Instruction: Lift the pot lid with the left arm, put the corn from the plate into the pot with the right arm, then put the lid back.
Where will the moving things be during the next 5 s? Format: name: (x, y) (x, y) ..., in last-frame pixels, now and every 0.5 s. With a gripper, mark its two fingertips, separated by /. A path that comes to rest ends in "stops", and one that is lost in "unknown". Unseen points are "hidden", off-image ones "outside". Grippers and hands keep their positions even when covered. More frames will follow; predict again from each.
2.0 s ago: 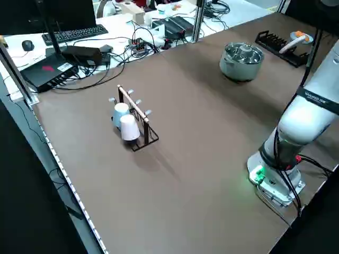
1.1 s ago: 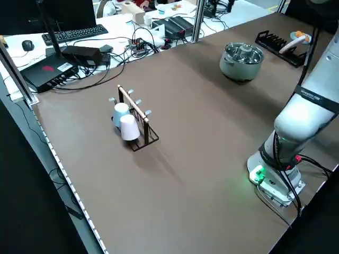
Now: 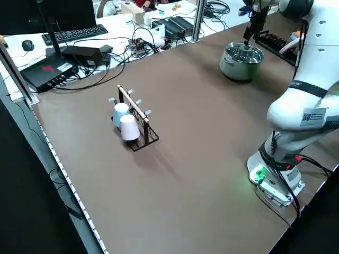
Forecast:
glass pot lid: (244, 52) (244, 52) (244, 52) (244, 52) (244, 52) (244, 52) (245, 52) (238, 41) (231, 28) (220, 25) (206, 32)
orange corn cob: (302, 36) (302, 36) (302, 36) (302, 36) (301, 36) hidden hidden hidden hidden (271, 22) (257, 38)
left gripper: (245, 45)/(256, 42) (244, 46)/(253, 44) (242, 46)/(249, 46) (244, 47)/(248, 47) (245, 48)/(248, 48) (246, 48)/(248, 49) (245, 48)/(248, 49) (239, 37)/(242, 37) (232, 23)/(235, 24) (221, 19)/(224, 20) (205, 26)/(209, 27)
right gripper: outside outside outside outside (301, 37)/(304, 33) outside outside outside outside (269, 24)/(273, 20) (255, 39)/(259, 35)

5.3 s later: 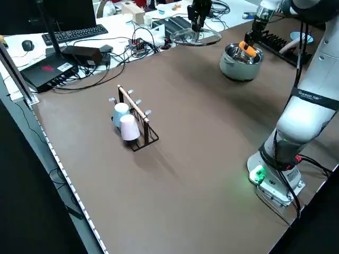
glass pot lid: (196, 37) (195, 37) (196, 37) (201, 38) (216, 41) (230, 43) (240, 46) (242, 48) (243, 50) stops
orange corn cob: (247, 49) (245, 57) (244, 60) (245, 60) (246, 60) stops
left gripper: (194, 31)/(199, 32) (194, 31)/(198, 32) (194, 31)/(198, 32) (200, 33)/(204, 33) (215, 36)/(219, 36) (230, 39)/(233, 39) (240, 42)/(243, 42) (242, 44)/(245, 45) (244, 47)/(247, 47) (245, 48)/(248, 48) (242, 45)/(246, 45)
right gripper: (245, 50)/(249, 46) (243, 58)/(247, 54) (241, 56)/(248, 55) (240, 51)/(250, 53) outside outside outside outside outside outside outside

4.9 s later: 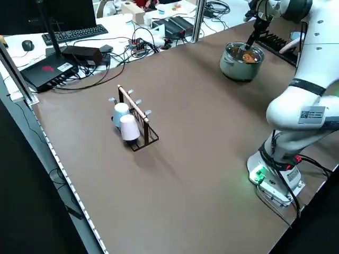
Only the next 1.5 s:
left gripper: (246, 48)/(248, 49) (233, 35)/(239, 35) (221, 22)/(231, 22) (212, 13)/(225, 13)

